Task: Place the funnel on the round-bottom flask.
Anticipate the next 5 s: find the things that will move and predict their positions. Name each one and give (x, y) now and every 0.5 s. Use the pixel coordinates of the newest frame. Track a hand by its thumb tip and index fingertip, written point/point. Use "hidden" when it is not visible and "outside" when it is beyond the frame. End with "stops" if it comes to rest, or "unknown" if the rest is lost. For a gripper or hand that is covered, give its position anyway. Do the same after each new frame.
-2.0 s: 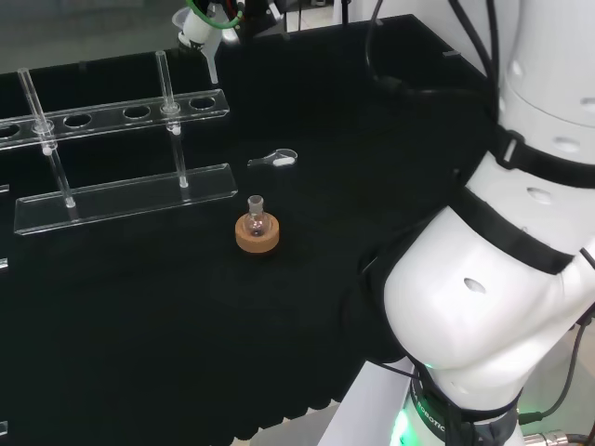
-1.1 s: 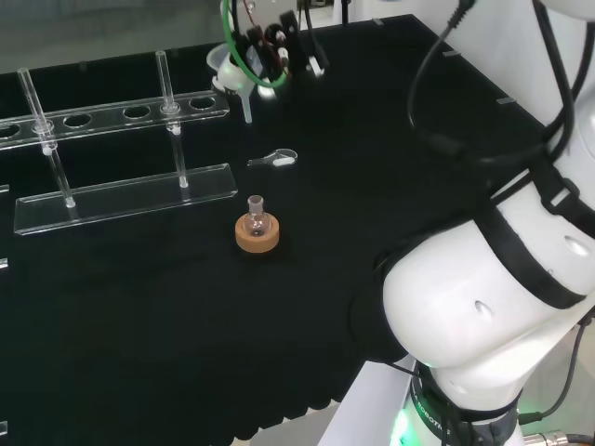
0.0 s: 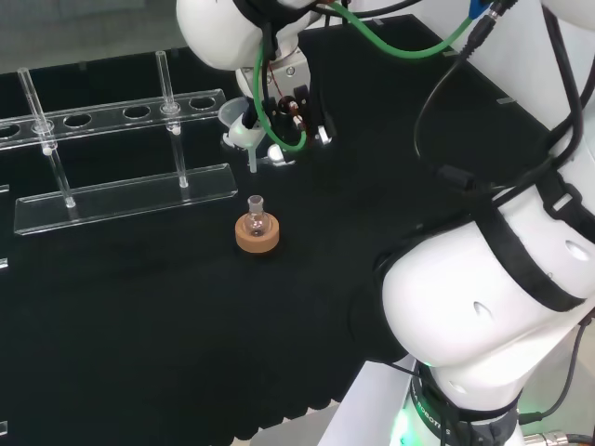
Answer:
translucent plastic funnel: (244, 128) (244, 146) (241, 154) (244, 159) (246, 162) (245, 165) (246, 168) (247, 171) (249, 174) stops
robot hand: (238, 137)/(228, 141) (238, 153)/(228, 158) (235, 162)/(225, 166) (237, 167)/(227, 171) (239, 170)/(228, 174) (238, 173)/(228, 177) (238, 176)/(228, 180) (241, 179)/(230, 183) (242, 183)/(232, 187) stops

